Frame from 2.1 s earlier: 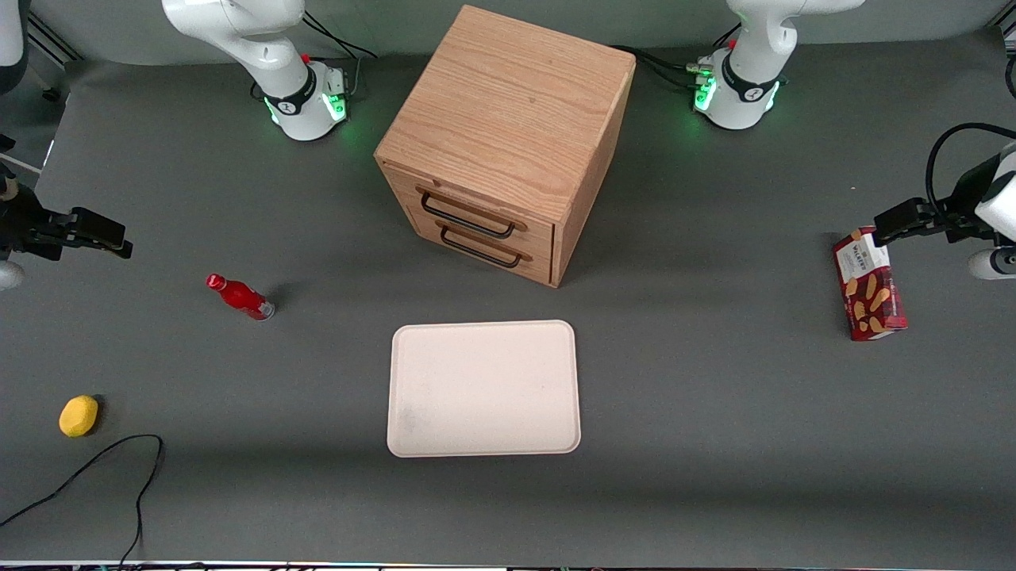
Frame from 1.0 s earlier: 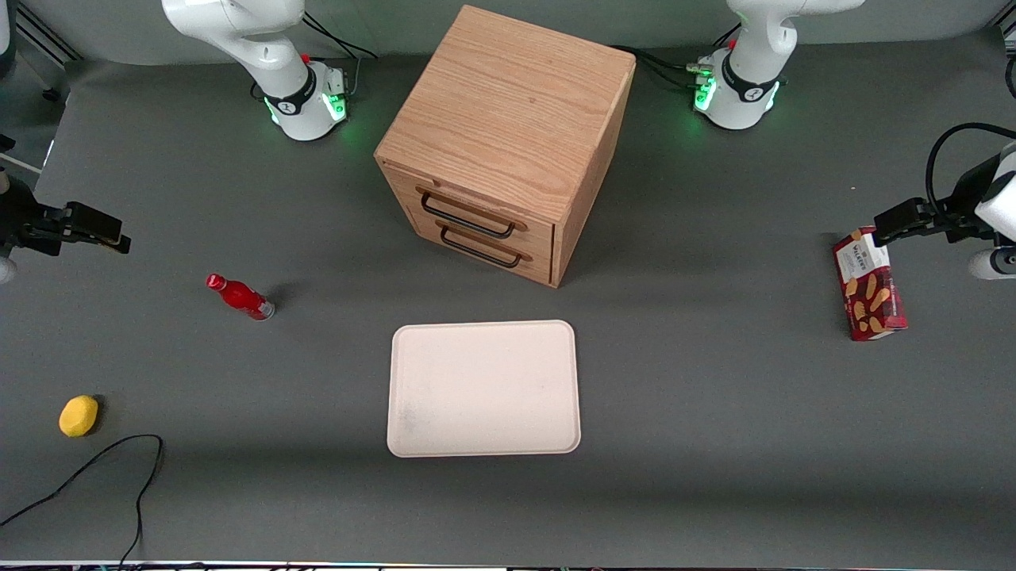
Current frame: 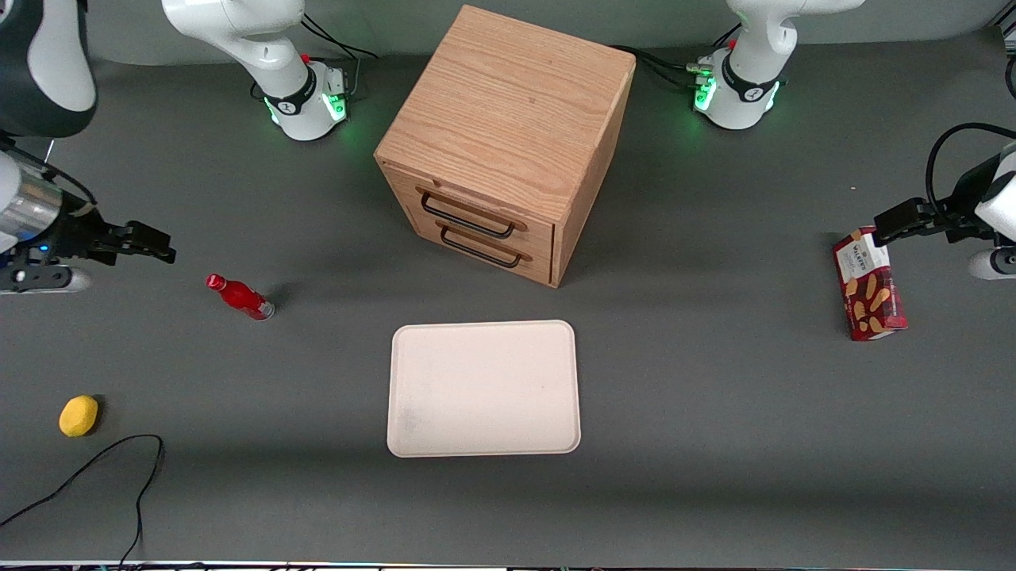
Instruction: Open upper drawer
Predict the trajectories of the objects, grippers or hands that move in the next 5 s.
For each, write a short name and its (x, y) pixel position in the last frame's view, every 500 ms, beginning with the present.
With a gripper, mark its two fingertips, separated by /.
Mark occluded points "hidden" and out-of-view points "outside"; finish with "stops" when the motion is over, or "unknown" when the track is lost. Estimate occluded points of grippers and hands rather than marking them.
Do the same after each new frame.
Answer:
gripper: (119, 260)/(173, 258) (147, 266)/(197, 264) (192, 274)/(237, 270) (277, 274)/(318, 261) (331, 289)/(374, 268) (371, 270)/(412, 238) (420, 264)/(447, 219) (441, 248)/(461, 201) (440, 252)/(459, 206) (441, 256)/(461, 212) (444, 261)/(463, 217)

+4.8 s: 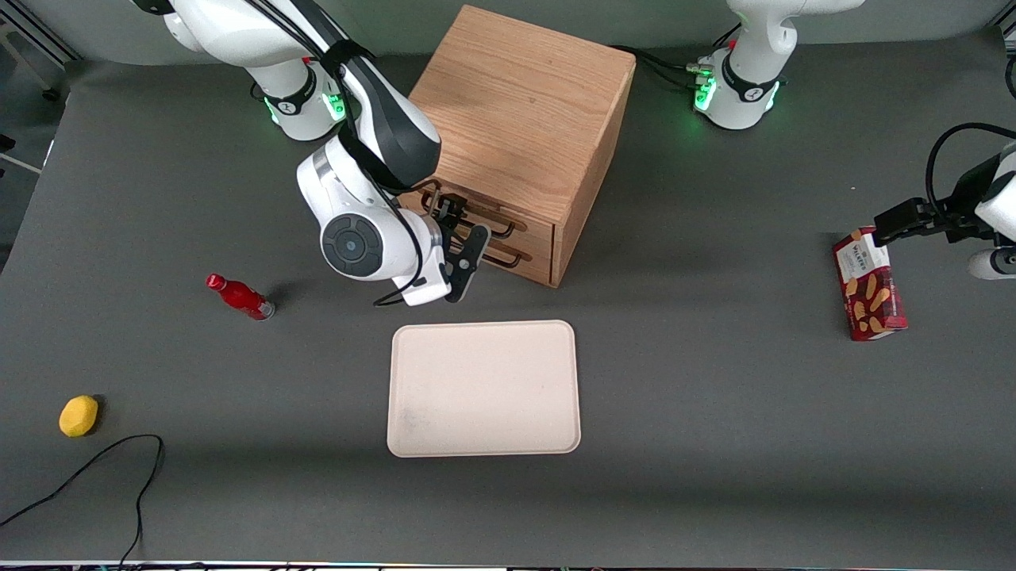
wooden upper drawer with black handle: (497, 155) (495, 160) (488, 173) (482, 186) (475, 200) (471, 209) (465, 222) (459, 233) (454, 242) (450, 250) (448, 255)
gripper: (442, 259)/(462, 215) (442, 264)/(462, 220) (428, 286)/(448, 243) (431, 299)/(452, 255) (416, 312)/(438, 269) (409, 323)/(430, 279) (401, 341)/(423, 297) (390, 353)/(411, 308) (382, 362)/(404, 317) (379, 373)/(402, 328) (385, 384)/(409, 339)

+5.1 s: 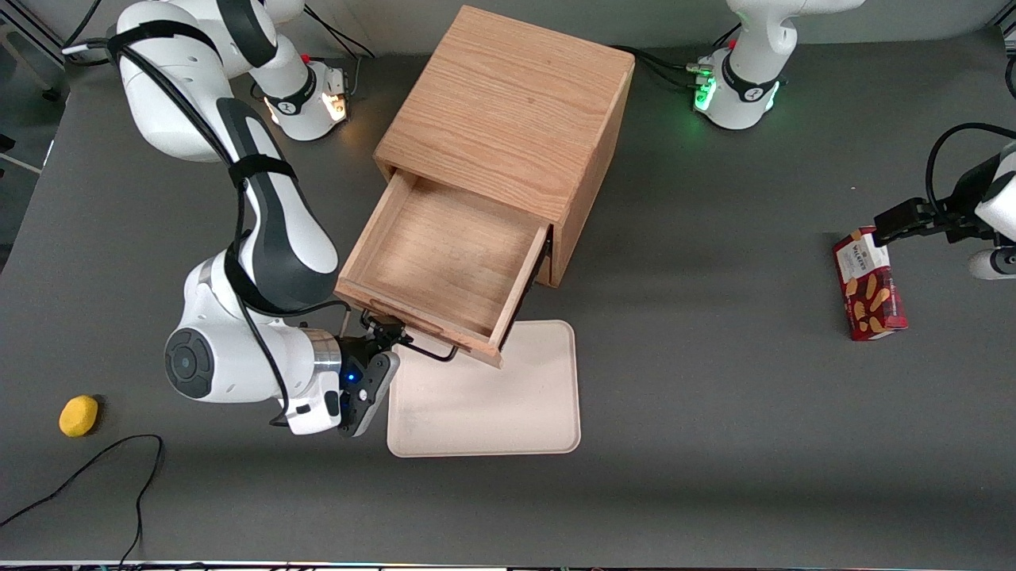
gripper: (385, 385)/(409, 340) (378, 395)/(403, 350) (375, 397)/(399, 351) (371, 399)/(395, 354) (366, 400)/(390, 354) (349, 408)/(375, 361) (298, 398)/(329, 347) (172, 348)/(218, 303) (89, 274)/(145, 243) (61, 233)/(121, 226) (95, 248)/(154, 245)

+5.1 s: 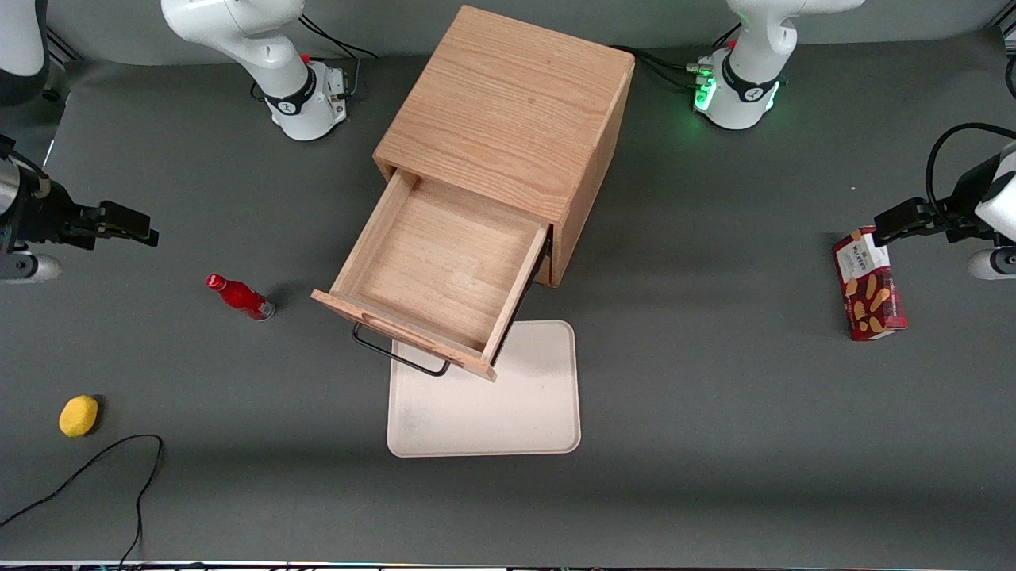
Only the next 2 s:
gripper: (96, 242)/(154, 239) (82, 196)/(139, 194) (72, 208)/(126, 205) (84, 228)/(143, 228) (86, 250)/(147, 251)

